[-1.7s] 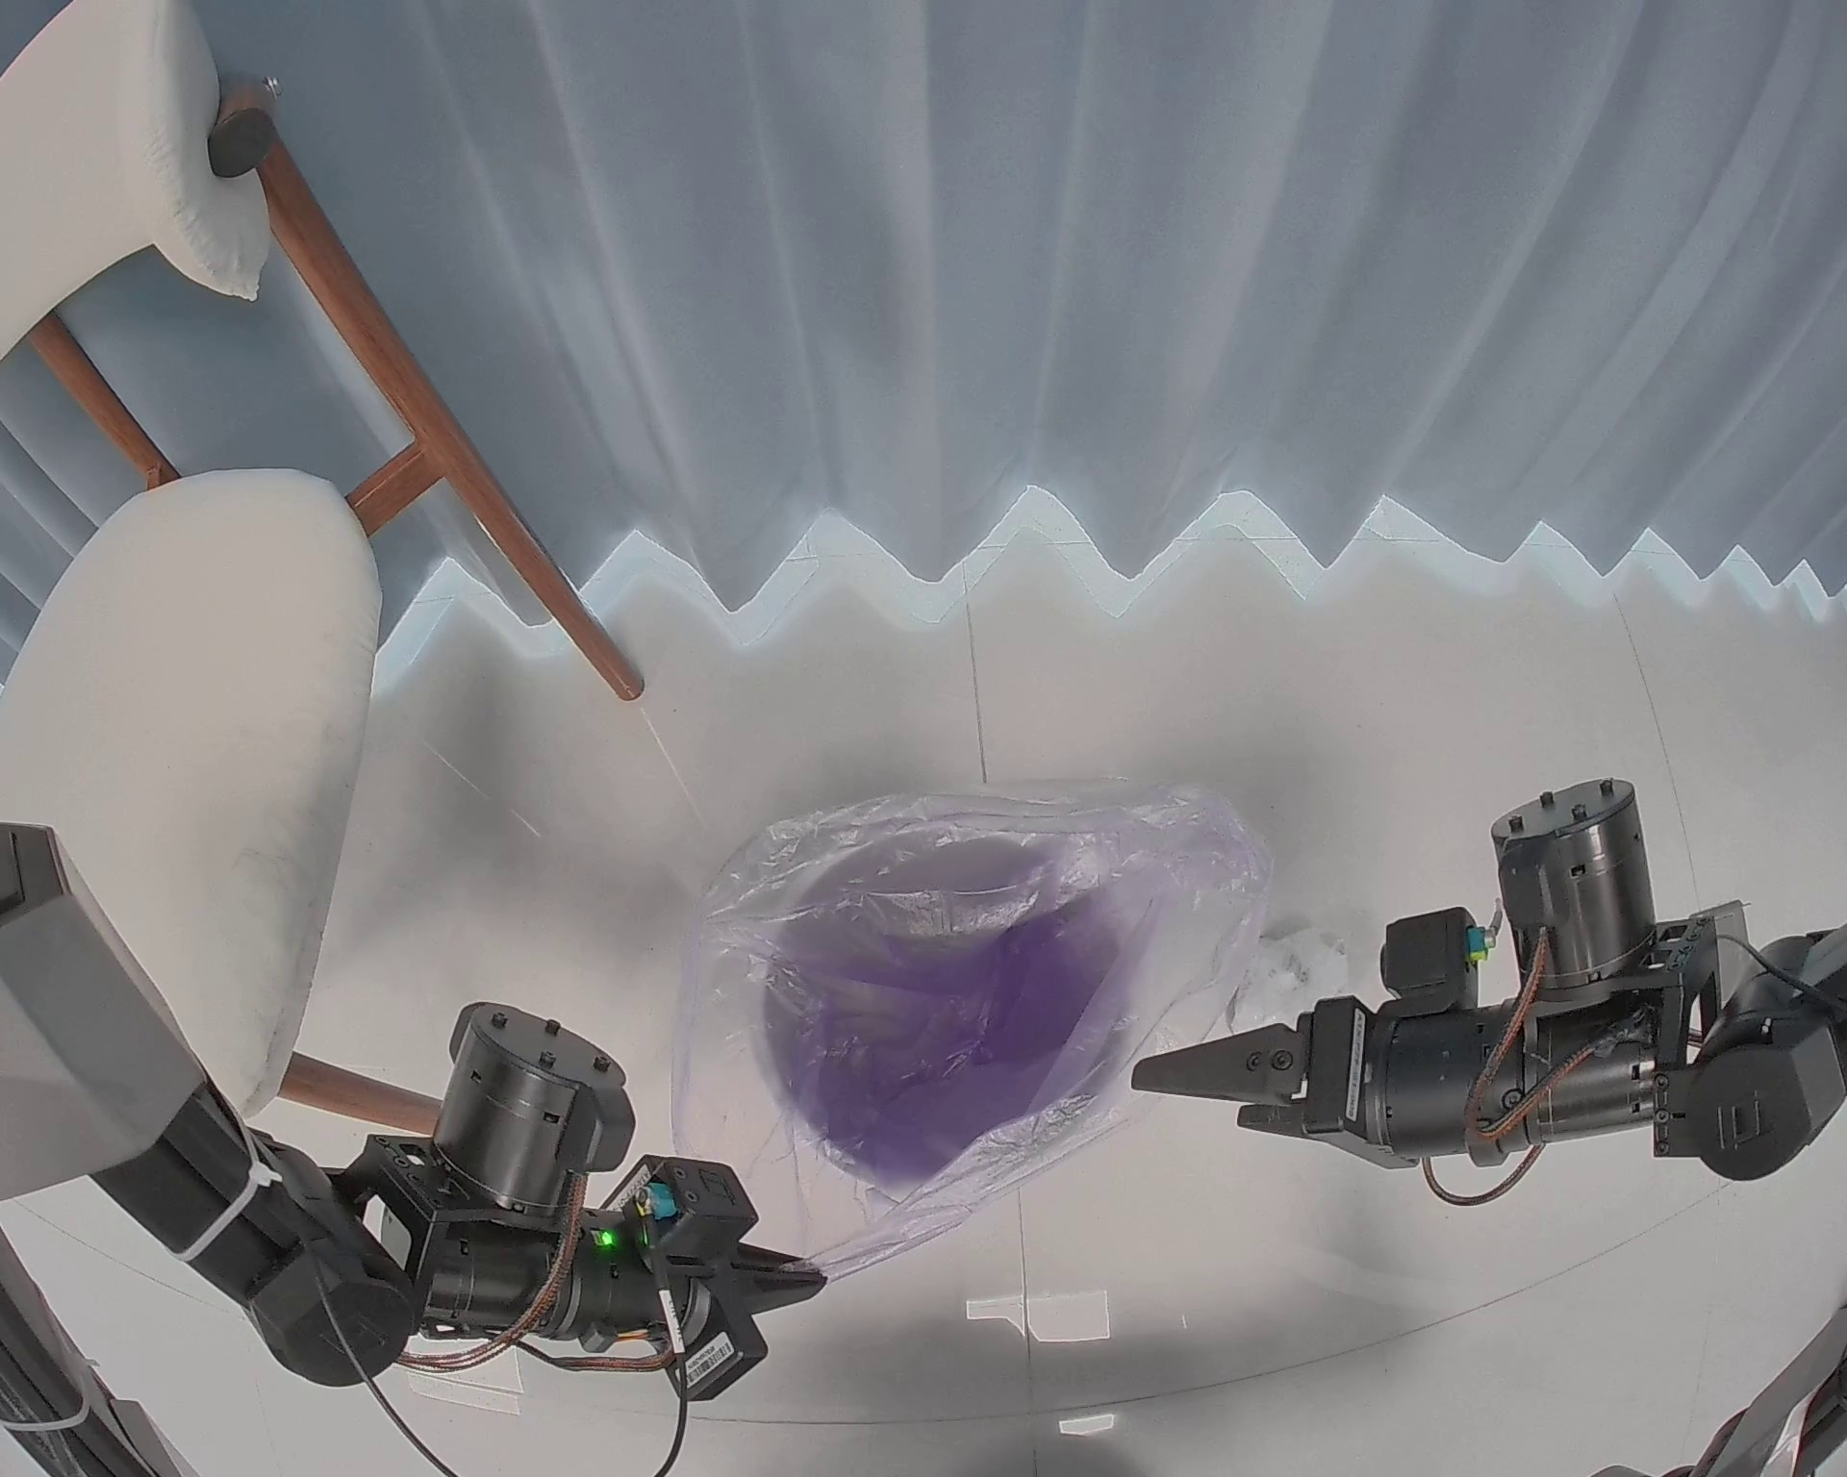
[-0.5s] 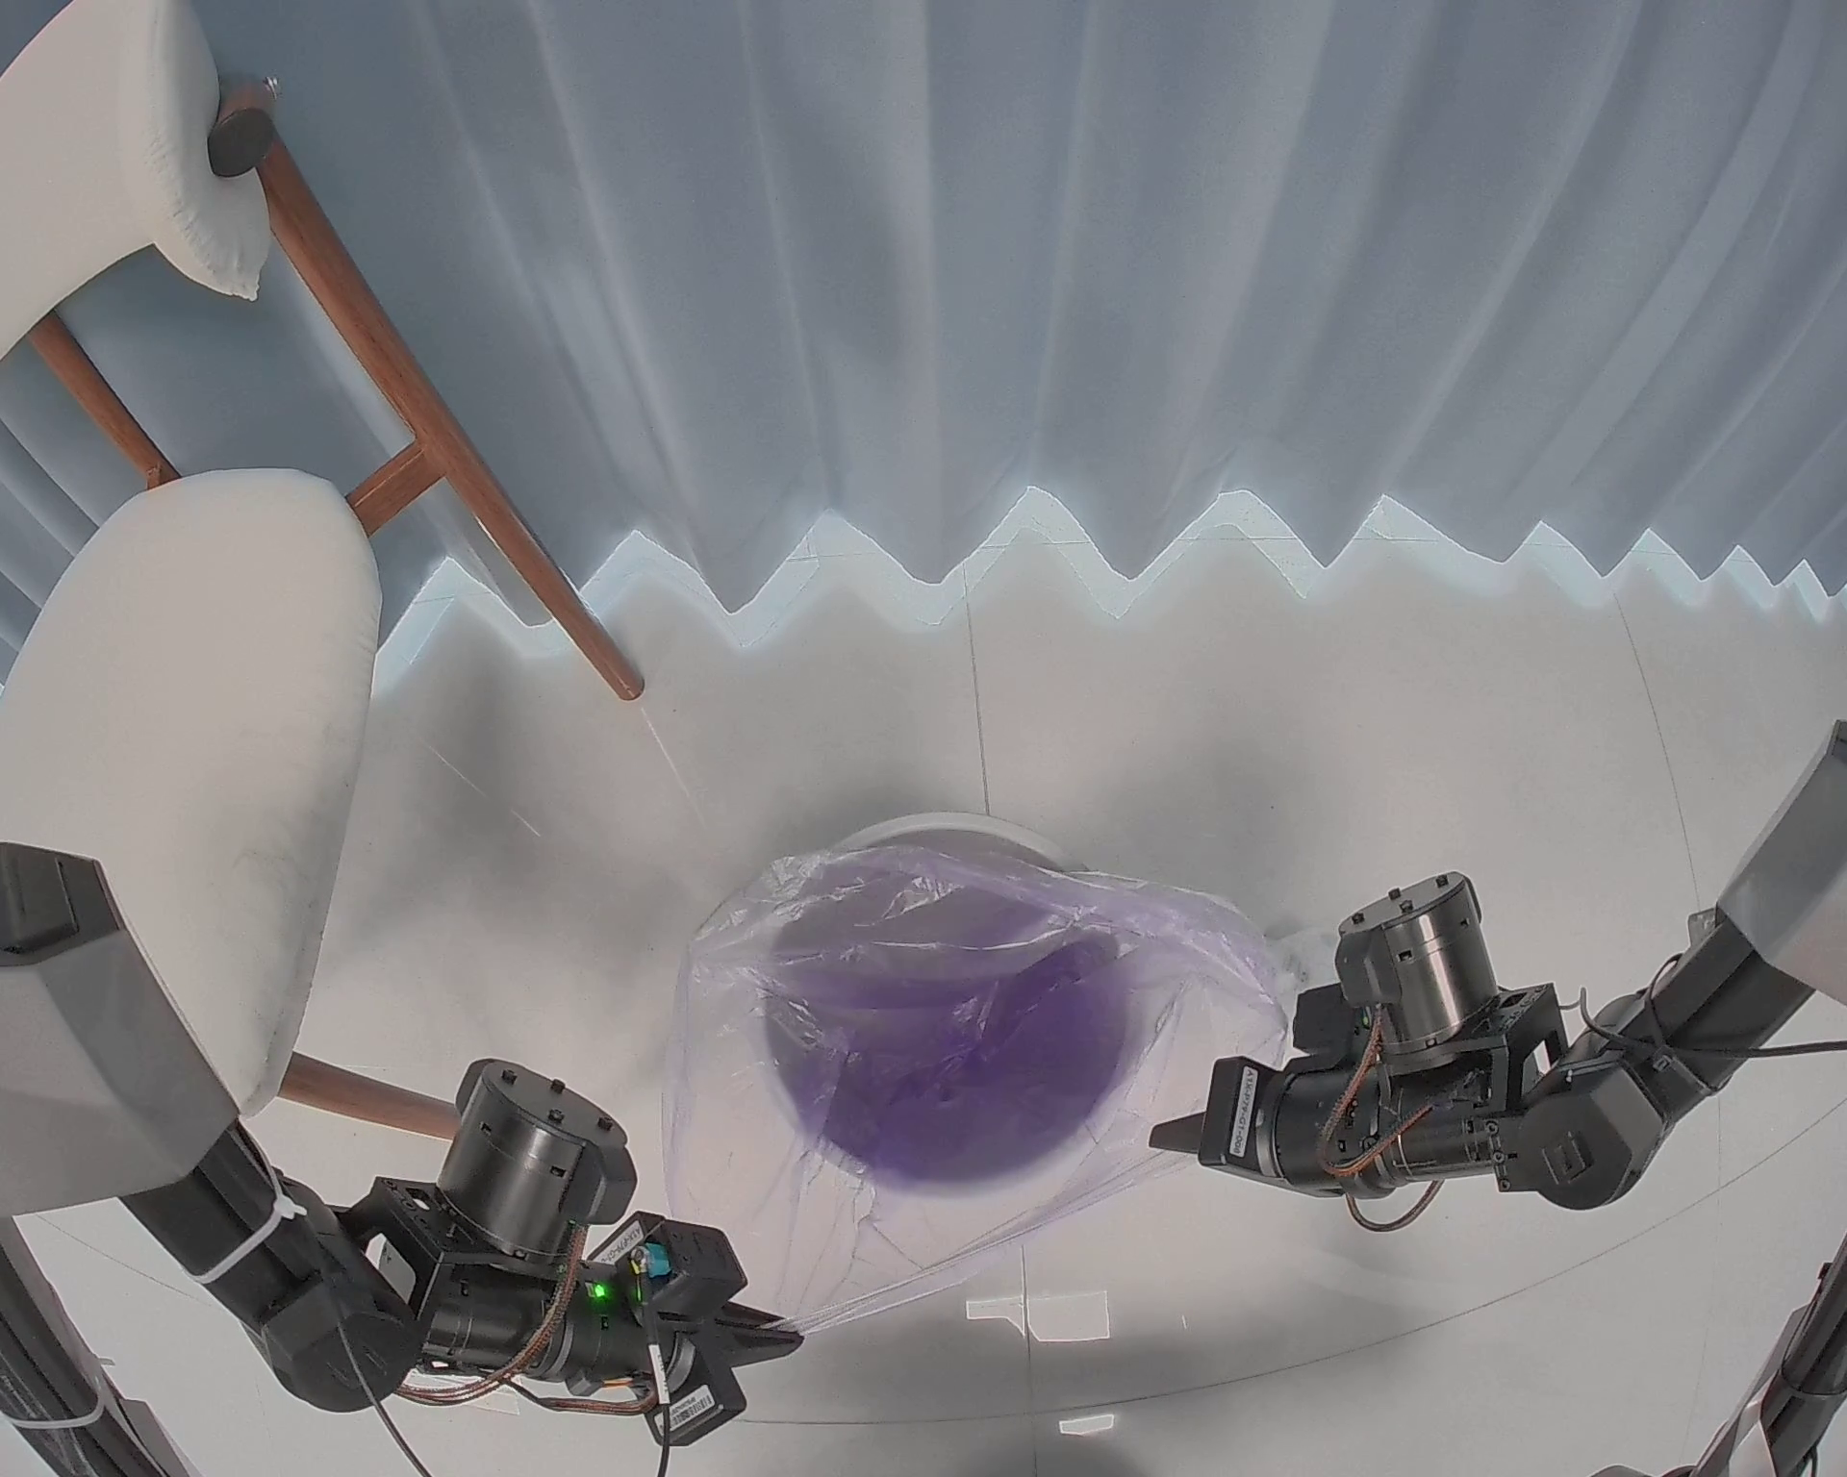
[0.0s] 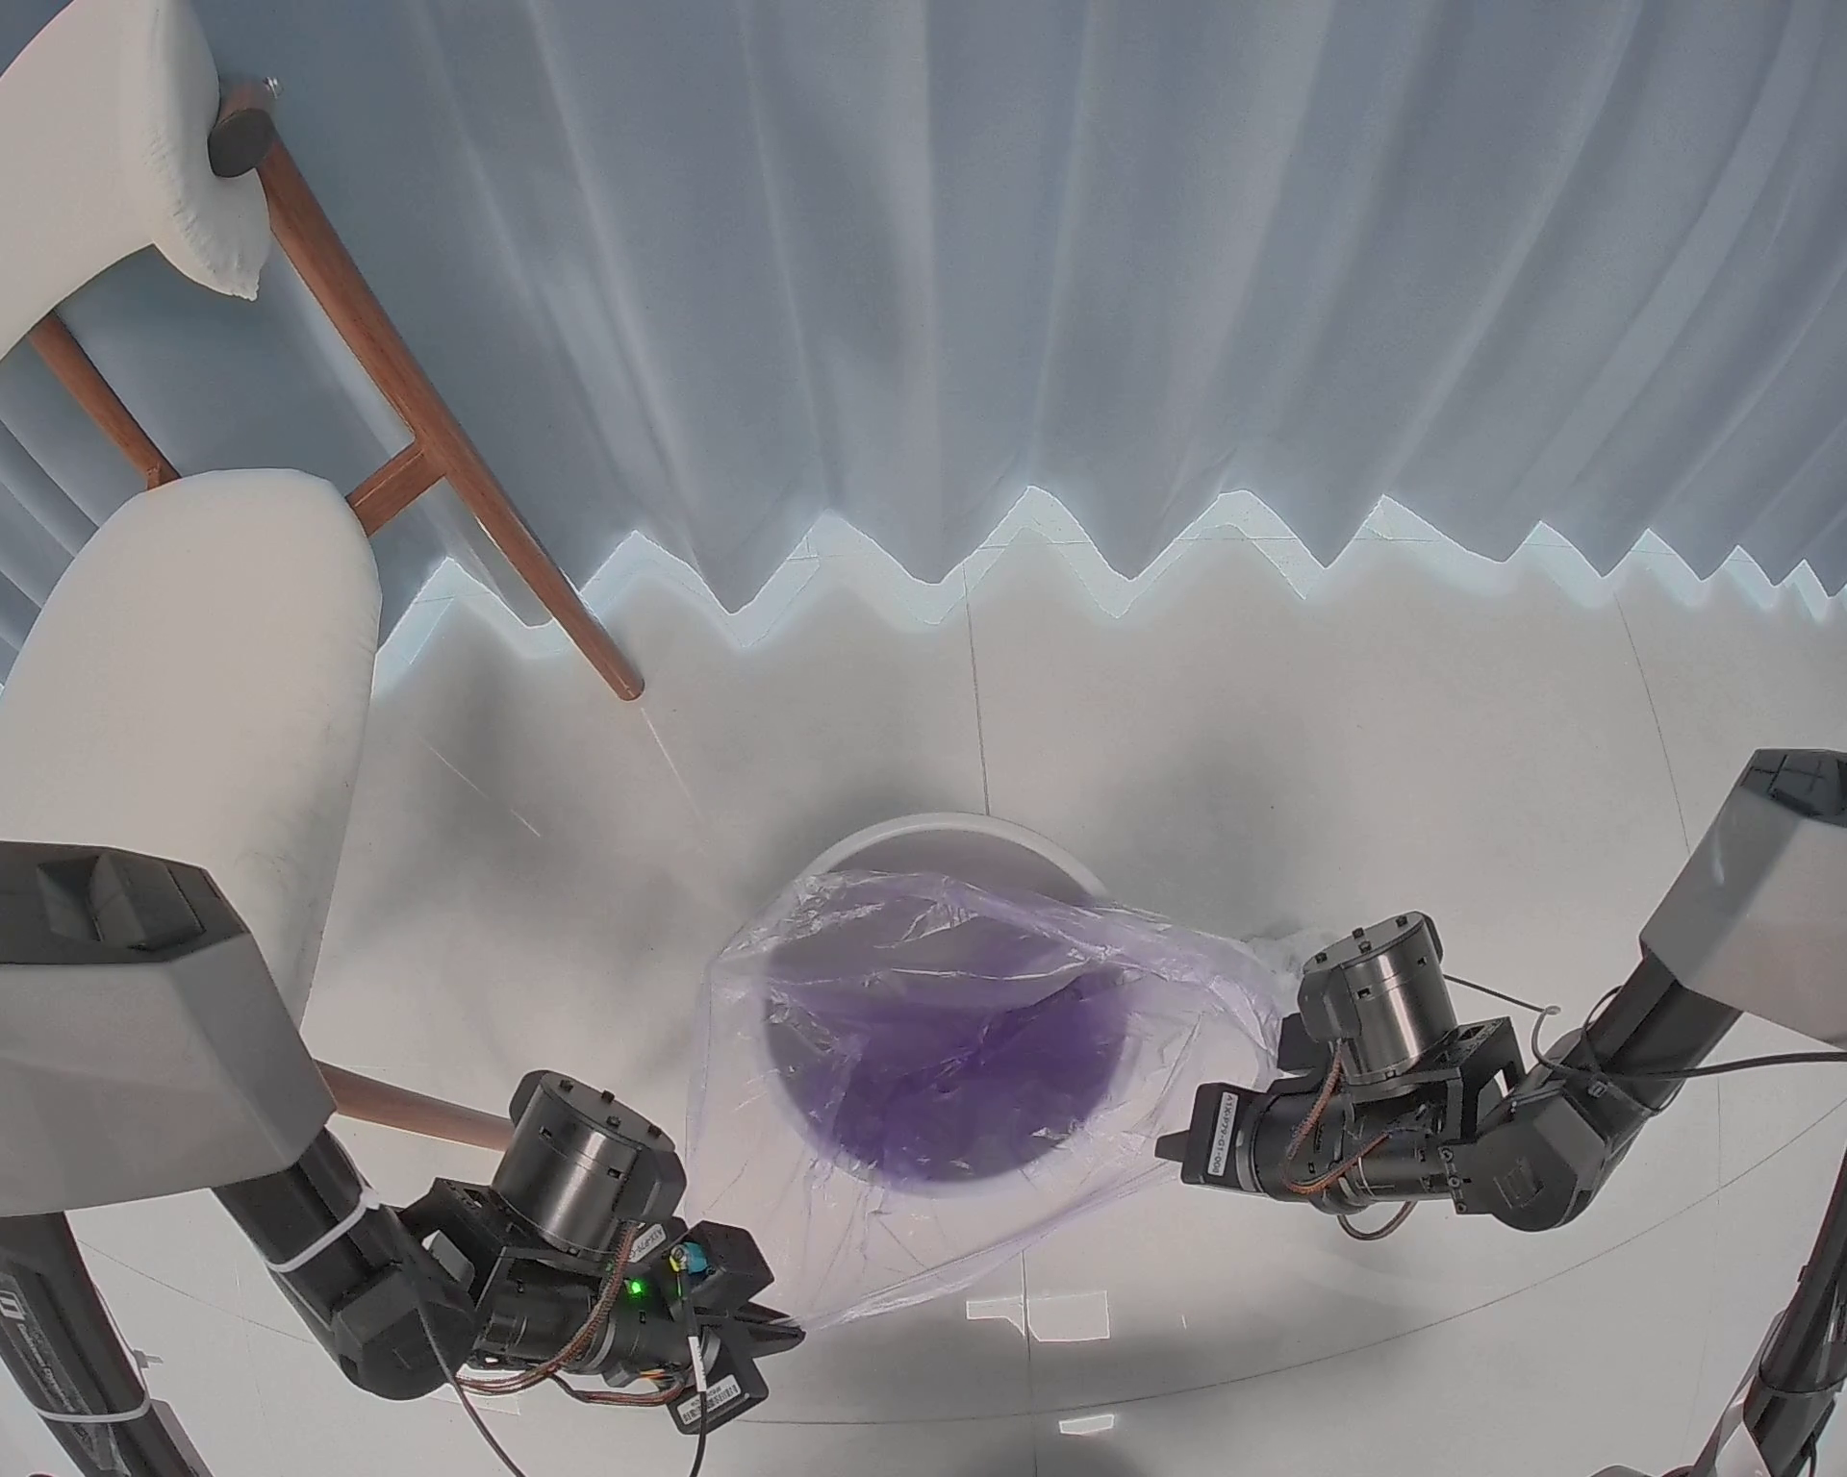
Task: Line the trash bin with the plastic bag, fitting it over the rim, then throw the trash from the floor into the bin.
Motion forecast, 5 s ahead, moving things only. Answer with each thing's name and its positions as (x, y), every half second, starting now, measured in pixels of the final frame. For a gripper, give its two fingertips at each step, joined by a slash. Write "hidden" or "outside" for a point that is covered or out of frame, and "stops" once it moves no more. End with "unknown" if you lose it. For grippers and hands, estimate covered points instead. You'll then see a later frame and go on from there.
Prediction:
purple plastic bag: (955, 1064) (953, 1056) (954, 1051) (945, 1047) (944, 1046) (955, 1050) (958, 1053) (958, 1053) (957, 1047) (954, 1033) (946, 1014)
robot's left gripper: (784, 1334)/(788, 1341) (782, 1321)/(786, 1327) (785, 1286)/(791, 1293) (747, 1232)/(828, 1352) (724, 1212)/(812, 1349) (694, 1159)/(797, 1301) (653, 1034)/(770, 1162) (676, 986)/(791, 1102) (743, 1003)/(761, 1019) (752, 954)/(758, 959) (732, 924)/(739, 927)
robot's right gripper: (1172, 1152)/(1179, 1154) (1152, 1140)/(1160, 1140) (1135, 1112)/(1143, 1112) (1091, 1113)/(1202, 1116) (1114, 1125)/(1237, 1125) (1132, 1041)/(1255, 1038) (1143, 932)/(1249, 889) (1117, 949)/(1214, 884) (1144, 953)/(1158, 943) (1124, 879)/(1130, 875) (1087, 816)/(1093, 813)

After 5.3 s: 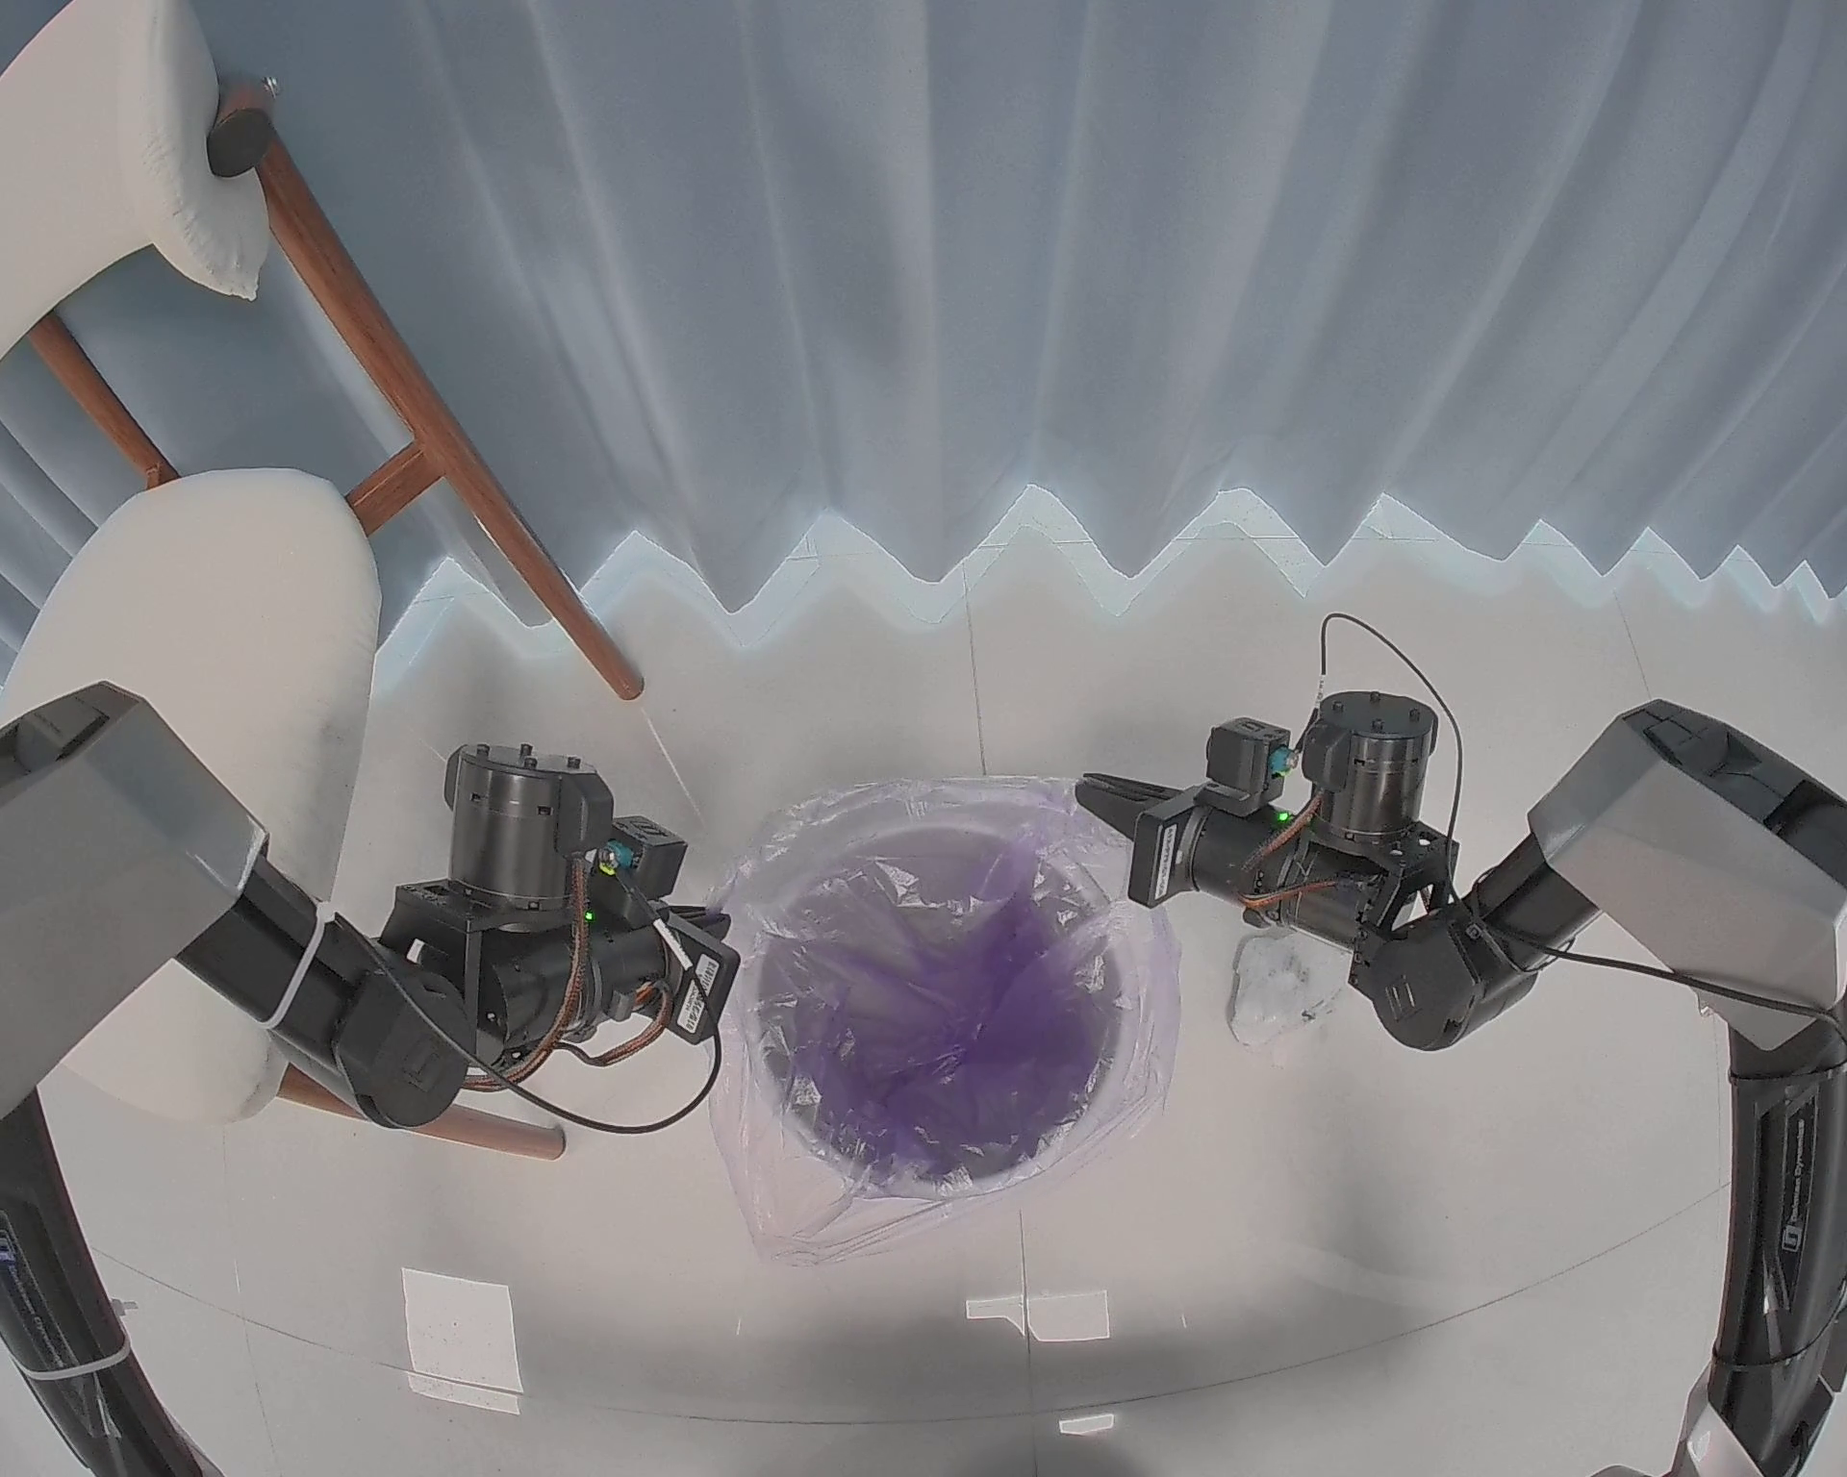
robot's left gripper: (715, 922)/(721, 926) (698, 937)/(705, 940) (693, 964)/(699, 967) (689, 970)/(695, 972) (686, 990)/(692, 990) (687, 970)/(693, 969) (624, 1007)/(732, 983) (568, 961)/(697, 929) (676, 863)/(819, 930) (831, 848)/(948, 969) (831, 840)/(935, 959)
robot's right gripper: (1082, 800)/(1088, 797) (1080, 803)/(1085, 801) (1087, 830)/(1092, 829) (1095, 852)/(1100, 851) (1098, 858)/(1103, 859) (1098, 862)/(1103, 863) (1067, 830)/(1153, 851) (1120, 786)/(1202, 812) (1170, 744)/(1250, 777) (1179, 719)/(1265, 755) (1182, 701)/(1268, 737)

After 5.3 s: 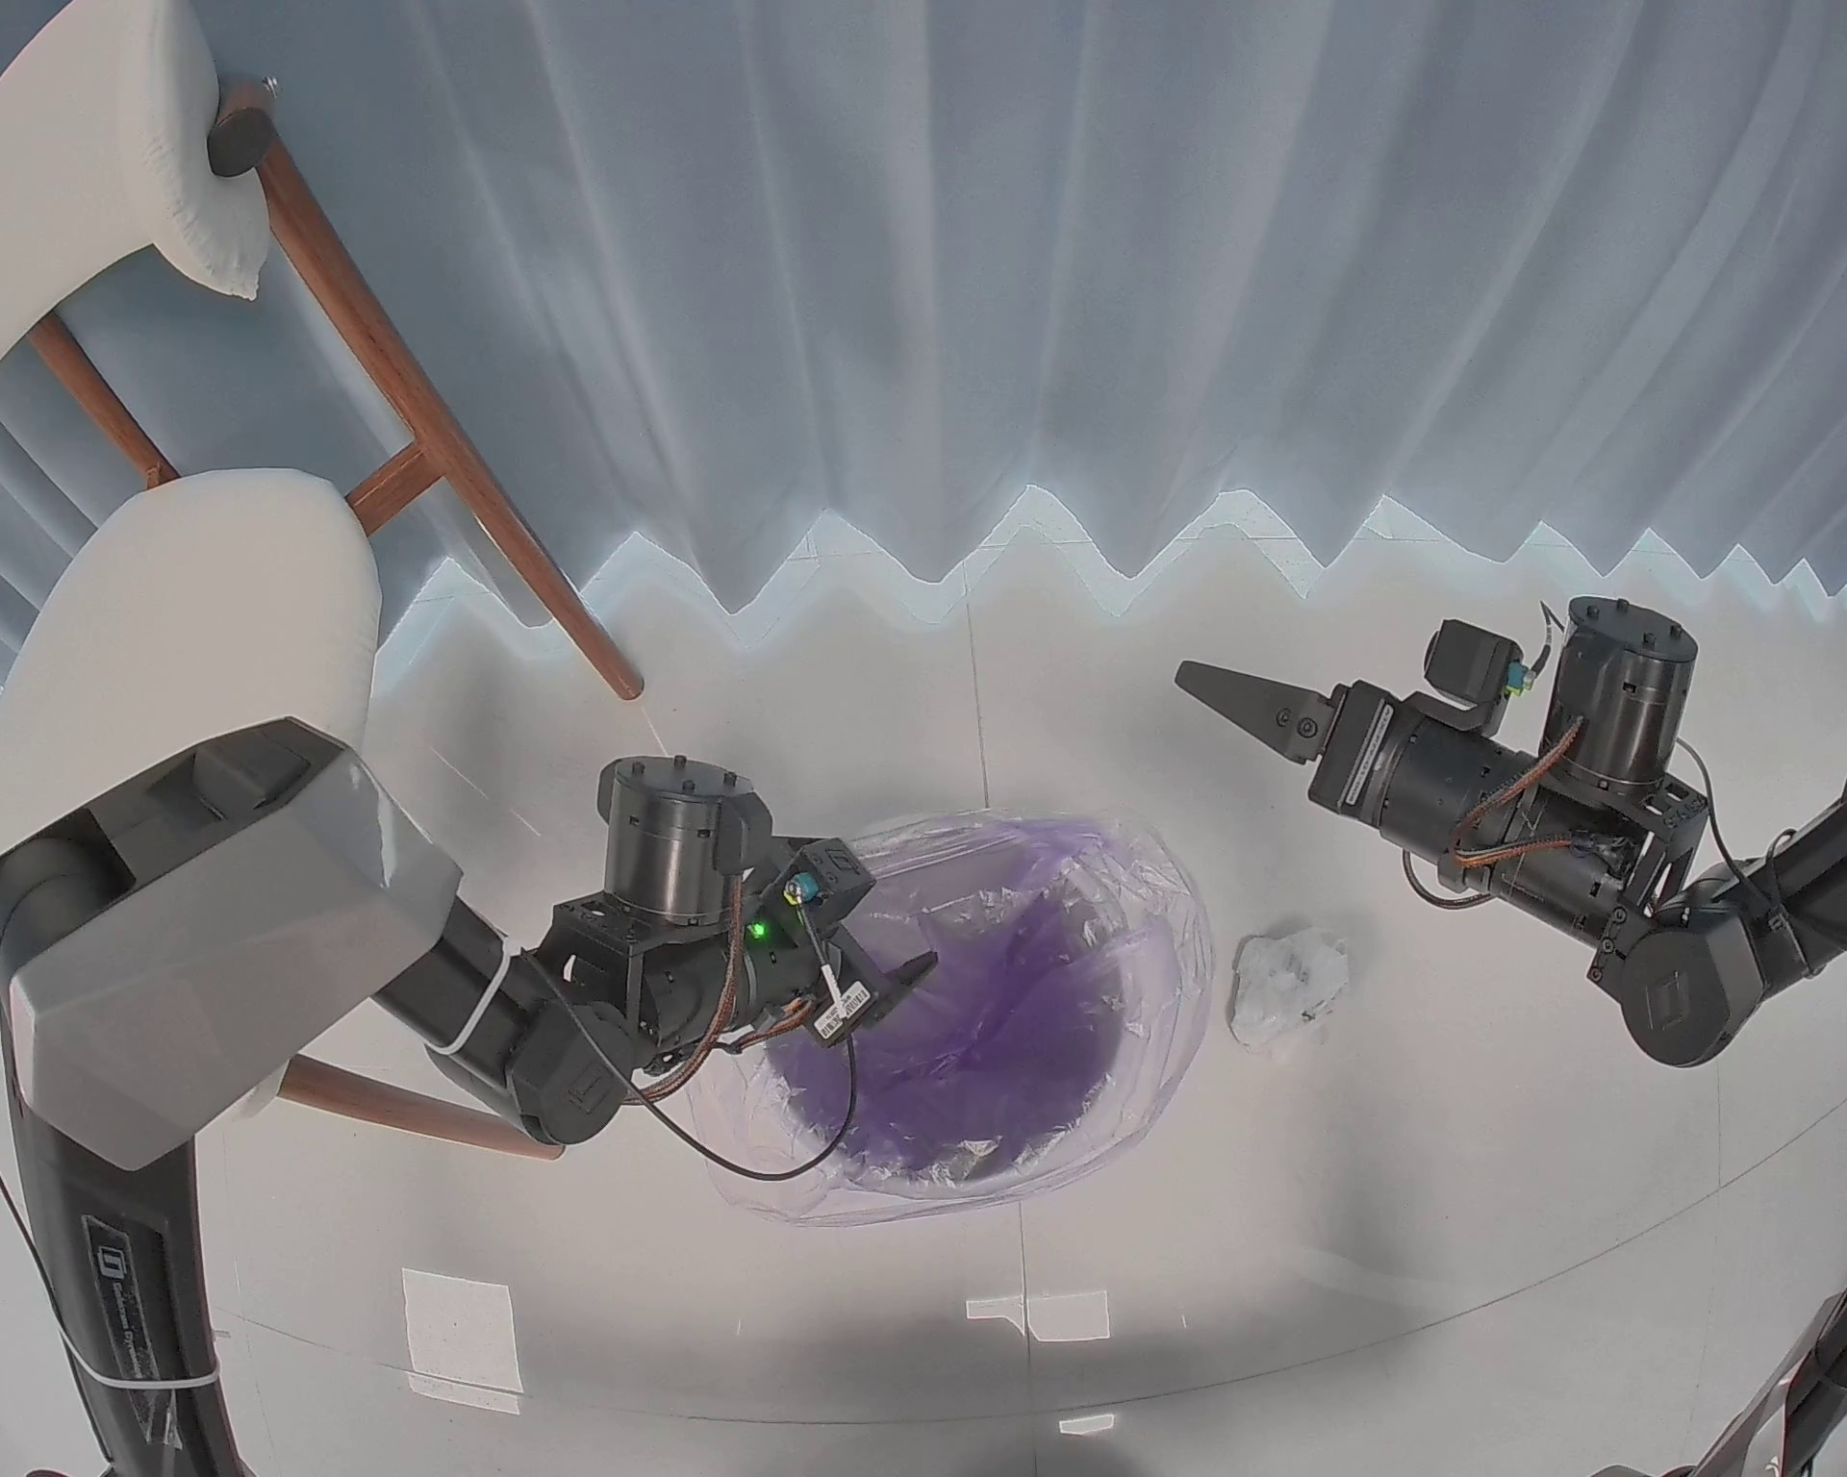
robot's left gripper: (838, 856)/(924, 957) (883, 877)/(887, 883) (856, 816)/(862, 822) (785, 746)/(882, 842) (713, 726)/(823, 822) (714, 748)/(827, 830) (676, 716)/(799, 773) (635, 860)/(781, 908) (569, 928)/(718, 980) (561, 930)/(709, 982) (561, 942)/(709, 995)
robot's right gripper: (1185, 689)/(1270, 726) (1194, 684)/(1279, 722) (1205, 692)/(1288, 729) (1203, 713)/(1287, 747) (1202, 732)/(1286, 763) (1201, 735)/(1285, 766) (1199, 794)/(1285, 818) (1166, 834)/(1258, 848) (1109, 873)/(1188, 876) (1141, 898)/(1147, 898) (1152, 929)/(1157, 930)

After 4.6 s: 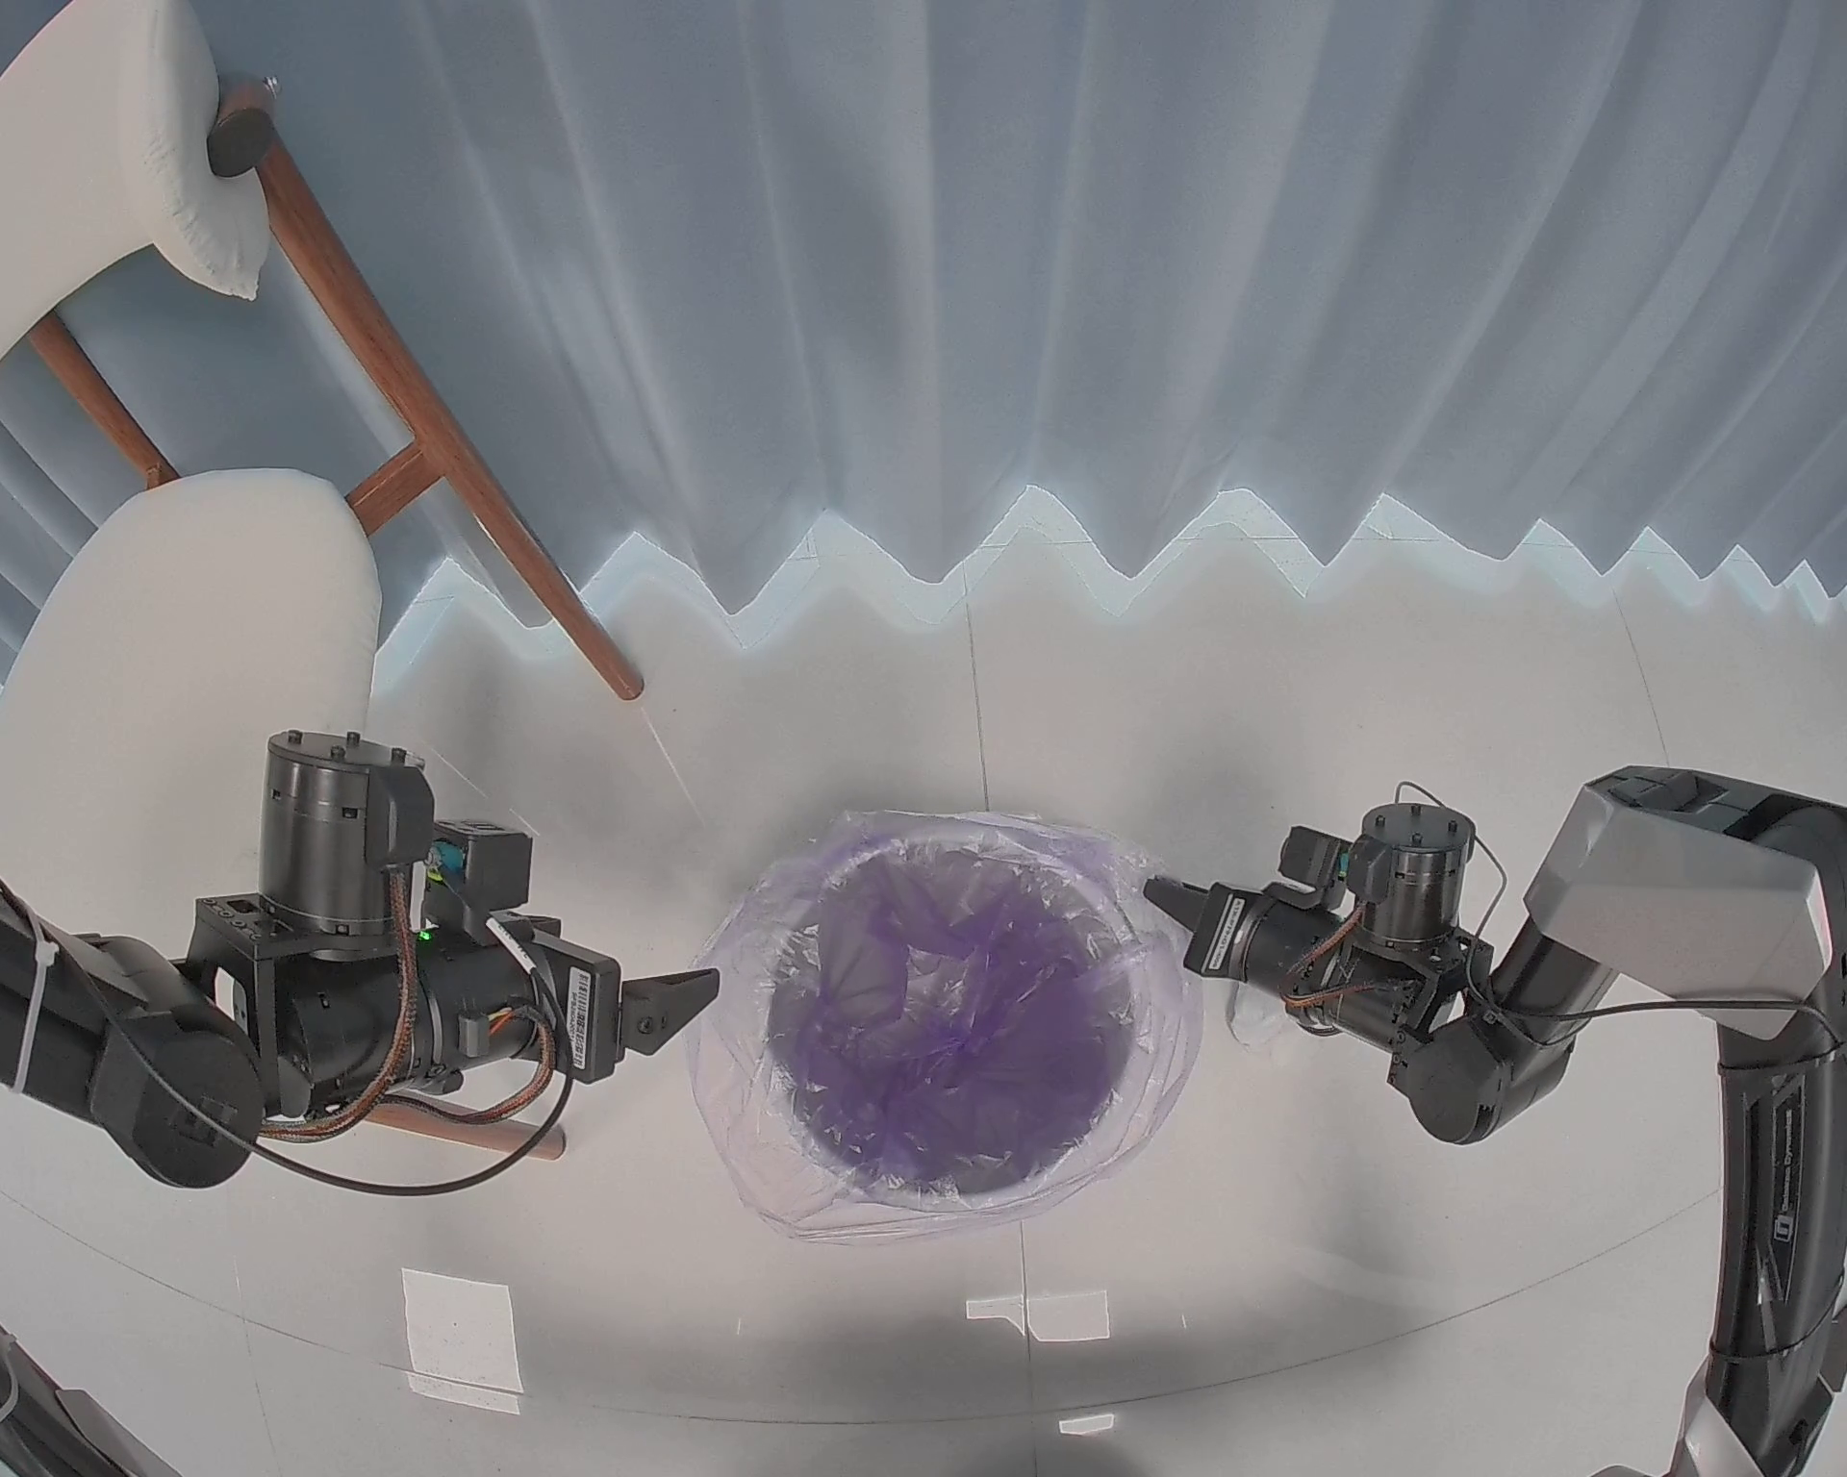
purple plastic bag: (947, 1024) (944, 1027) (941, 1027) (947, 1022) (933, 995) (868, 924) stops
round white trash bin: (950, 1018) (950, 1018) (950, 1018) (950, 1017) (932, 992) (862, 919) stops
crumpled white trash: (1287, 987) (1287, 987) (1287, 987) (1287, 985) (1274, 970) (1220, 925) stops
robot's left gripper: (561, 931)/(709, 982) (560, 950)/(708, 1003) (569, 1039)/(705, 1080) (568, 1094)/(680, 1084) (580, 1141)/(671, 1105) (624, 1194)/(741, 1164) (494, 1134)/(625, 1135) (524, 1105)/(649, 1099) (554, 1083)/(676, 1074) (563, 1093)/(684, 1086) (562, 1047)/(685, 1036)
robot's right gripper: (1149, 897)/(1154, 898) (1149, 936)/(1154, 938) (1146, 942)/(1151, 943) (1142, 886)/(1226, 920) (1236, 836)/(1320, 880) (1327, 777)/(1405, 834) (1344, 774)/(1420, 831) (1348, 793)/(1423, 848) (1345, 797)/(1421, 852) (1267, 883)/(1355, 925) (1115, 929)/(1218, 959)

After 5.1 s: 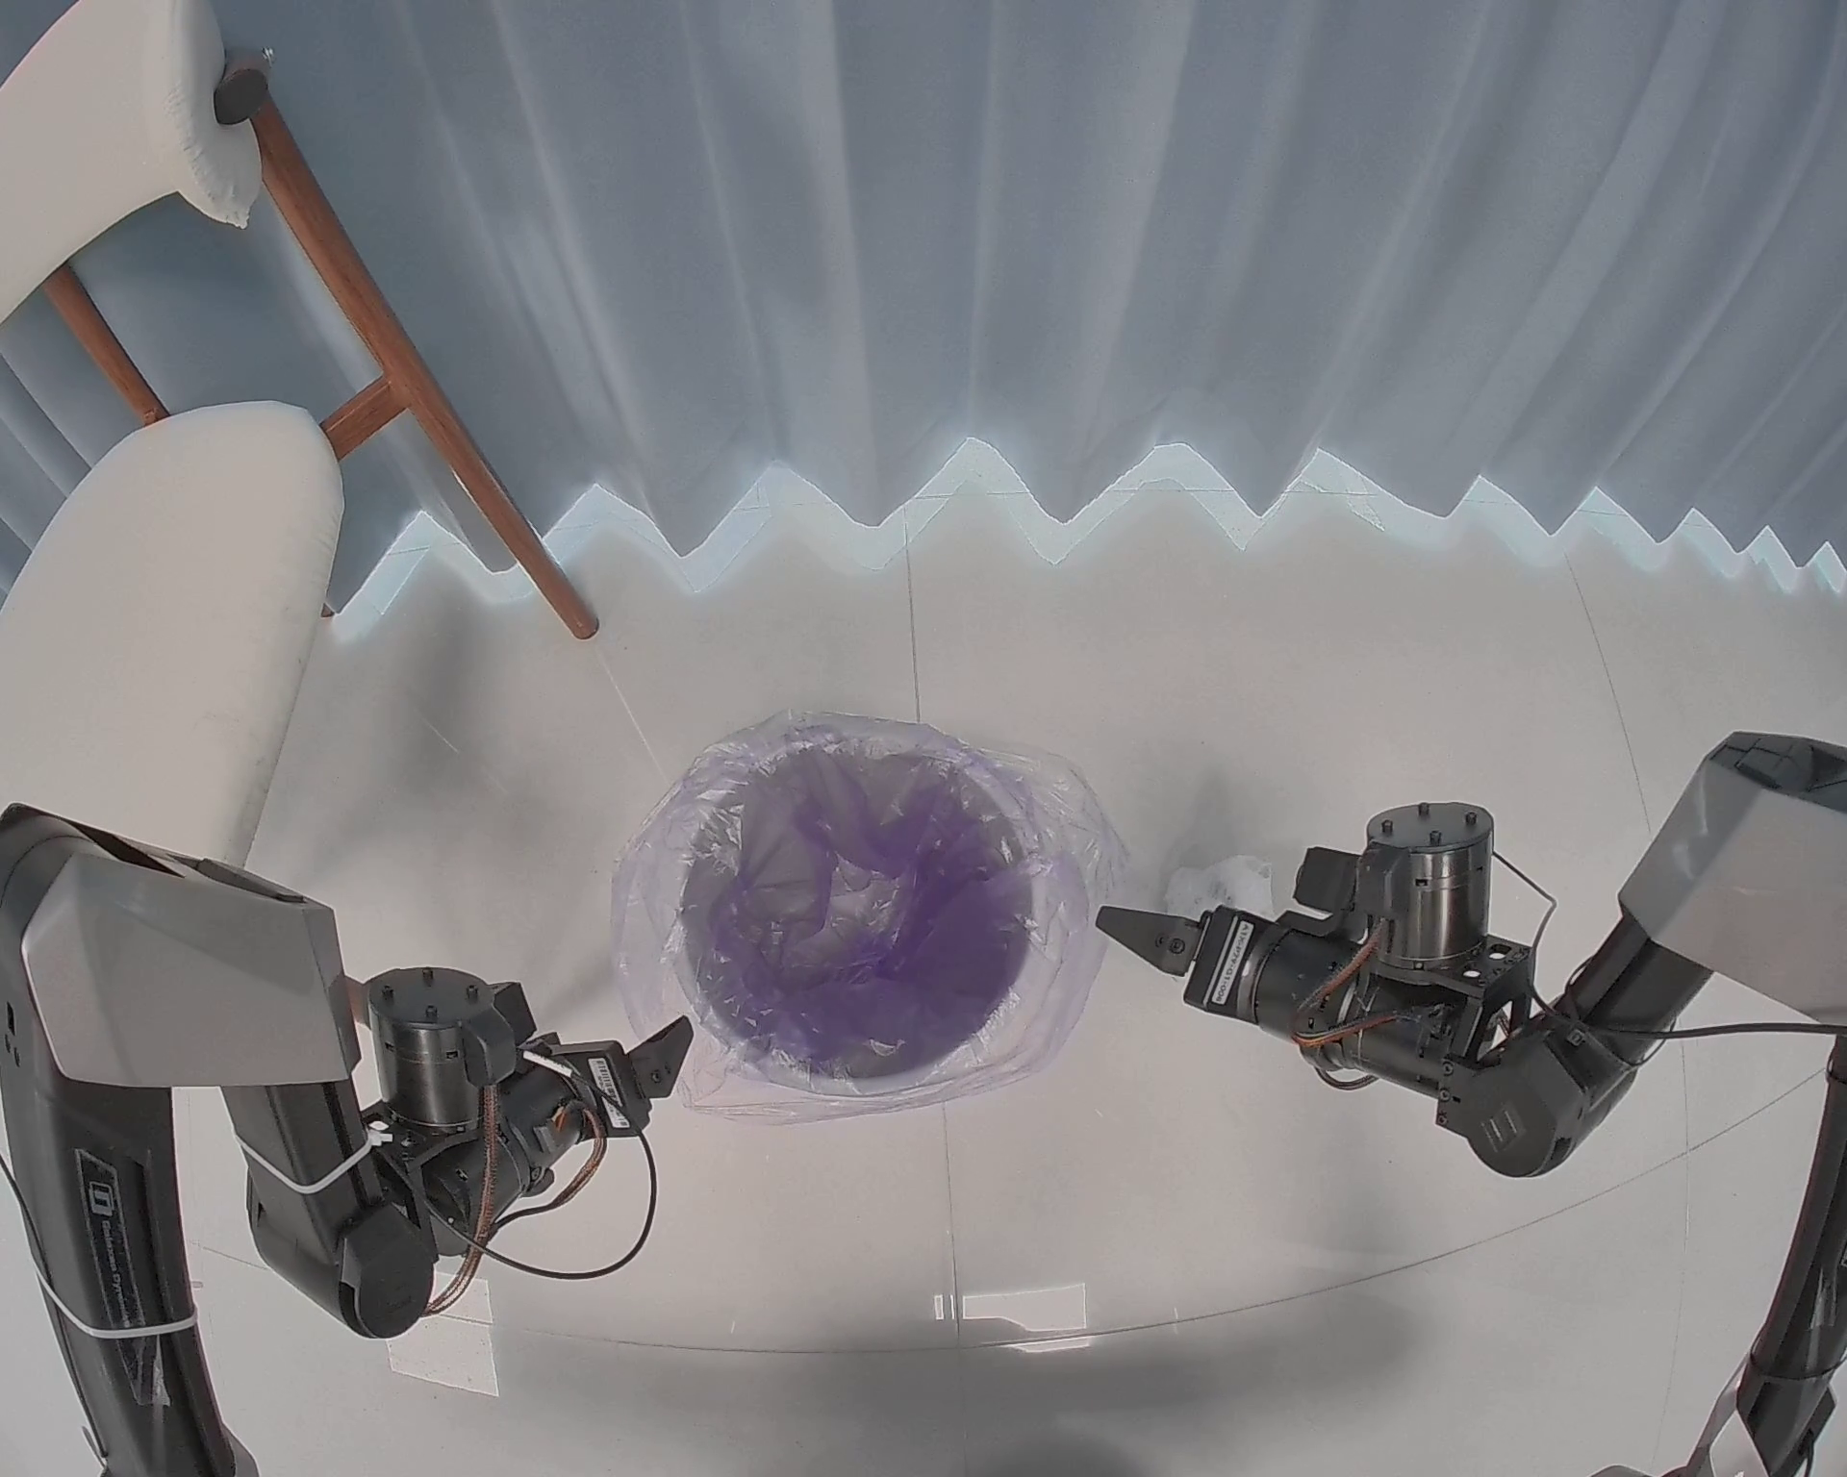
robot's left gripper: (558, 1043)/(681, 1031) (564, 1043)/(687, 1031) (570, 1052)/(695, 1051) (574, 1020)/(698, 1033) (545, 1007)/(664, 1020) (551, 1005)/(668, 1017) (542, 998)/(663, 1010) (471, 970)/(604, 982) (357, 864)/(491, 848) (201, 775)/(328, 749) (78, 779)/(198, 750)
robot's right gripper: (1104, 928)/(1206, 958) (1070, 928)/(1172, 957) (1072, 953)/(1177, 971) (1081, 963)/(1185, 978) (1083, 951)/(1185, 969) (1078, 955)/(1179, 972) (1084, 928)/(1184, 953) (1171, 934)/(1267, 964) (1279, 909)/(1370, 946) (1259, 931)/(1353, 936) (1204, 939)/(1300, 938)

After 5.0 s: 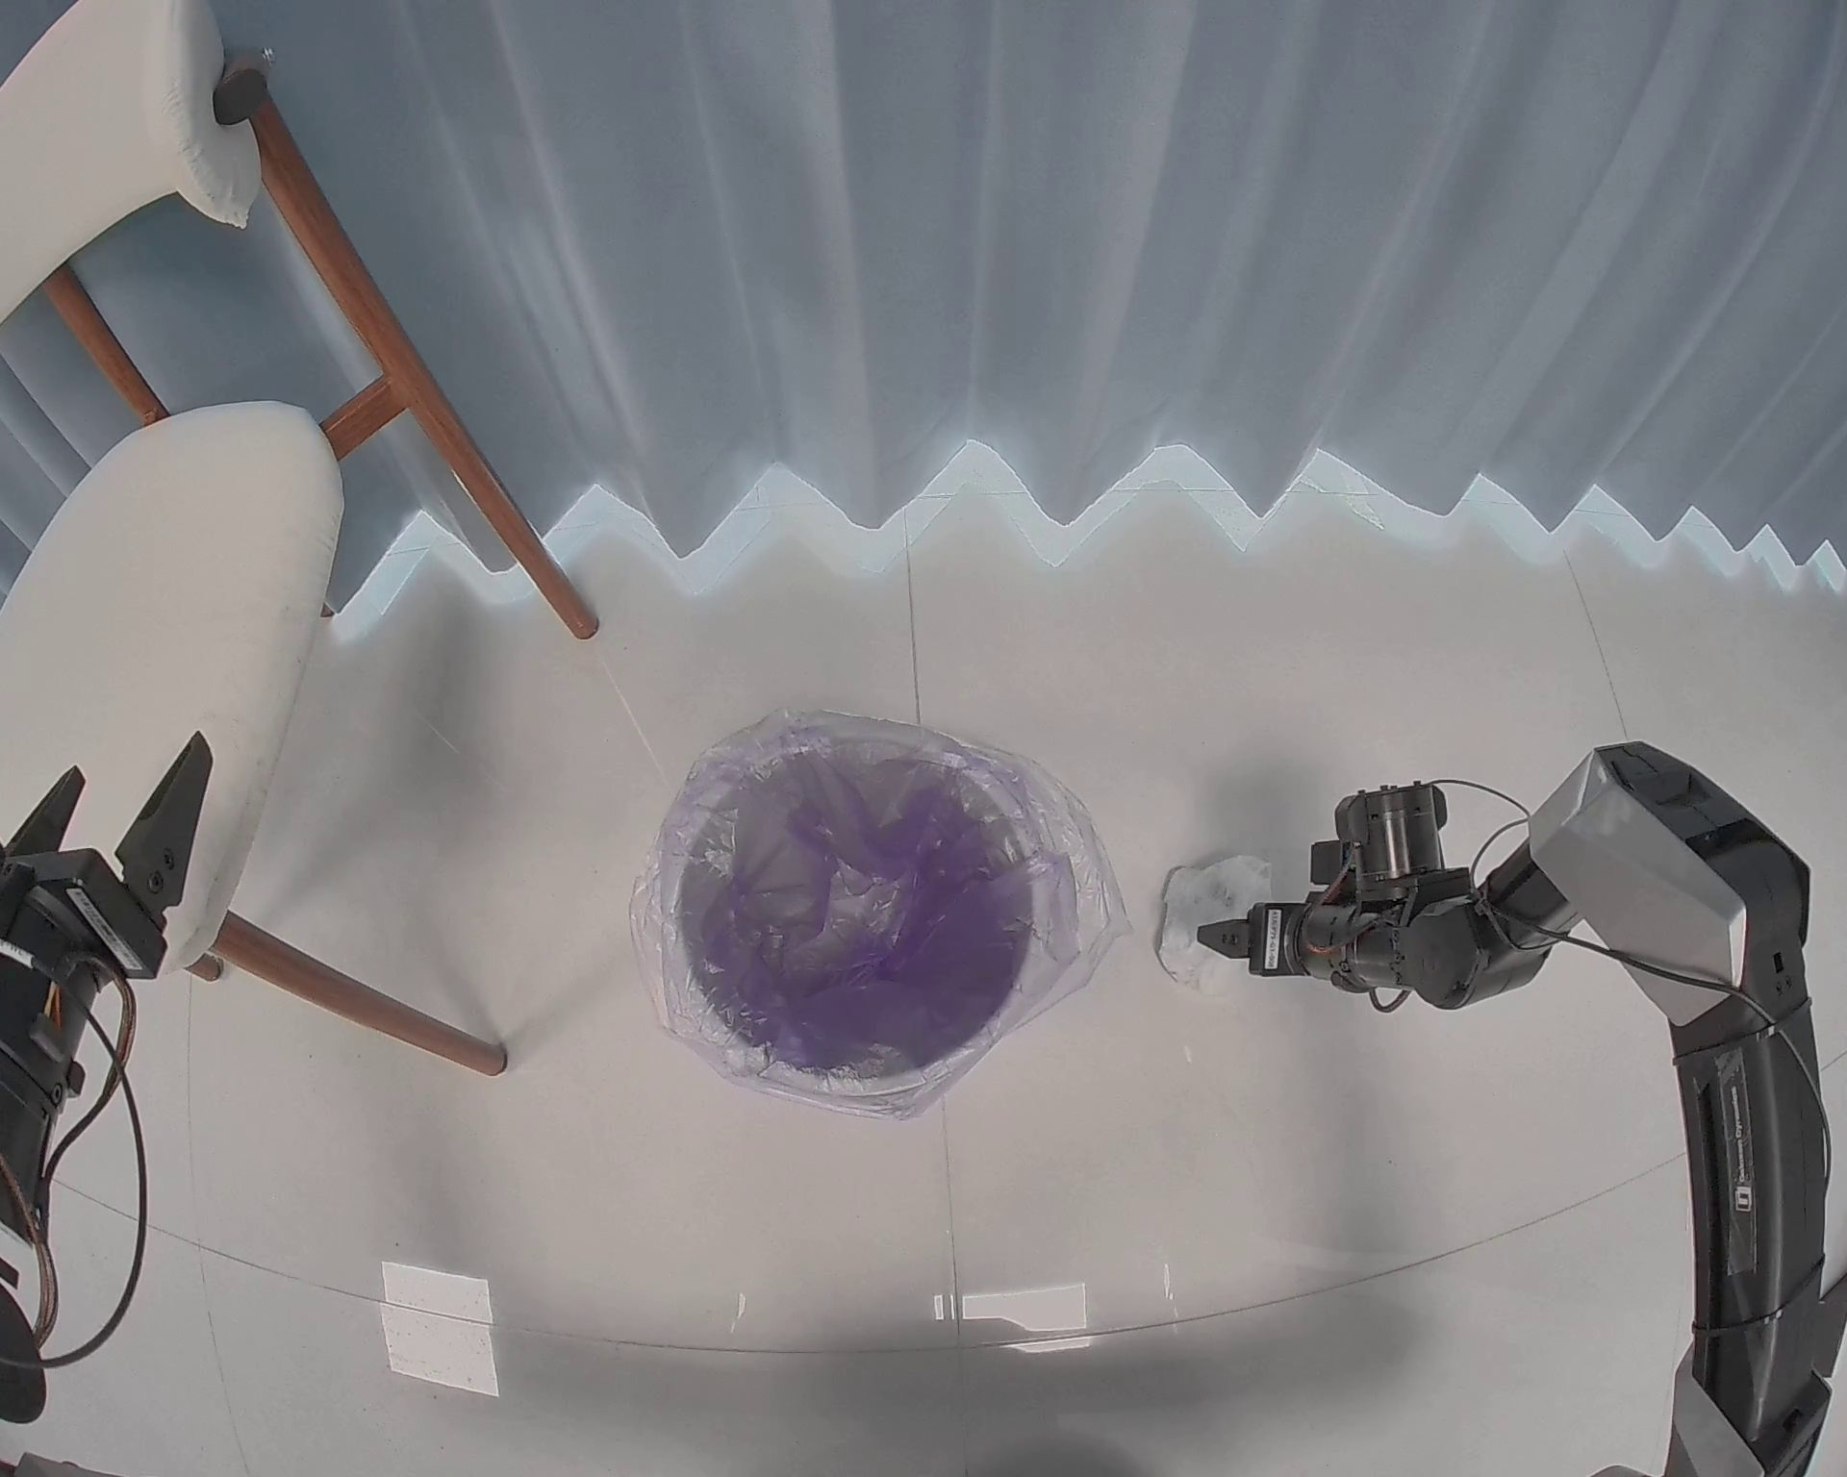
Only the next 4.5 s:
crumpled white trash: (1215, 917) (1215, 917) (1195, 926) (1234, 821) (1244, 692) (1169, 666) (1059, 708) (949, 750) (905, 793) (877, 837)
robot's left gripper: (78, 779)/(198, 750) (46, 826)/(163, 808) (60, 938)/(182, 944) (50, 1035)/(174, 1061) (73, 1120)/(202, 1165) (103, 1222)/(240, 1286) (102, 1250)/(243, 1325) (120, 1255)/(263, 1342) (97, 1252)/(234, 1324) (97, 1252)/(234, 1324)
robot's right gripper: (1204, 939)/(1300, 938) (1185, 913)/(1267, 912) (1216, 907)/(1225, 907) (1256, 805)/(1265, 806) (1314, 646)/(1323, 650) (1201, 594)/(1211, 598) (1047, 645)/(1059, 646) (971, 717)/(982, 715) (921, 790)/(932, 787) (905, 835)/(916, 831)

